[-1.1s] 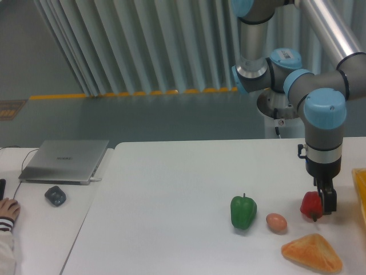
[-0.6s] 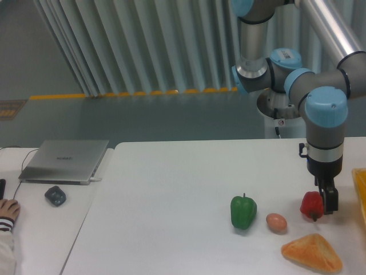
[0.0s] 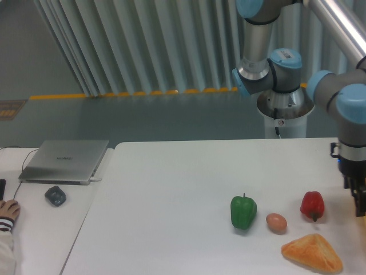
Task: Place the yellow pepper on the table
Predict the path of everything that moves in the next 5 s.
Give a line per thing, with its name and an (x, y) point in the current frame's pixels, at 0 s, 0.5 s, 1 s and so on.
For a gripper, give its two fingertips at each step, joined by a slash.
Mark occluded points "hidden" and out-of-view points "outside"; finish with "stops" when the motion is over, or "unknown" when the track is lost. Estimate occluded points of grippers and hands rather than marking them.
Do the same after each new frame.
gripper: (363, 213)/(350, 188) outside outside outside outside outside outside outside outside outside (351, 205)/(346, 189)

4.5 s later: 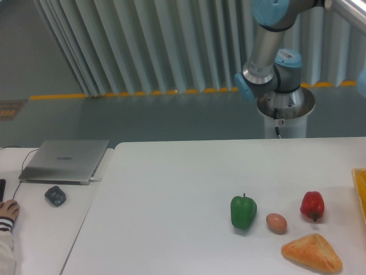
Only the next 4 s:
yellow bell pepper: hidden hidden (296, 190) (290, 187) (279, 187) (268, 187) (268, 194) (257, 193) (256, 193)
gripper: outside (351, 205)/(346, 189) (313, 202)/(308, 187) (304, 196)/(300, 182) (279, 194)/(276, 179) (280, 197)/(277, 181) (278, 200)/(274, 178) (278, 202)/(273, 176) (281, 207)/(277, 182)

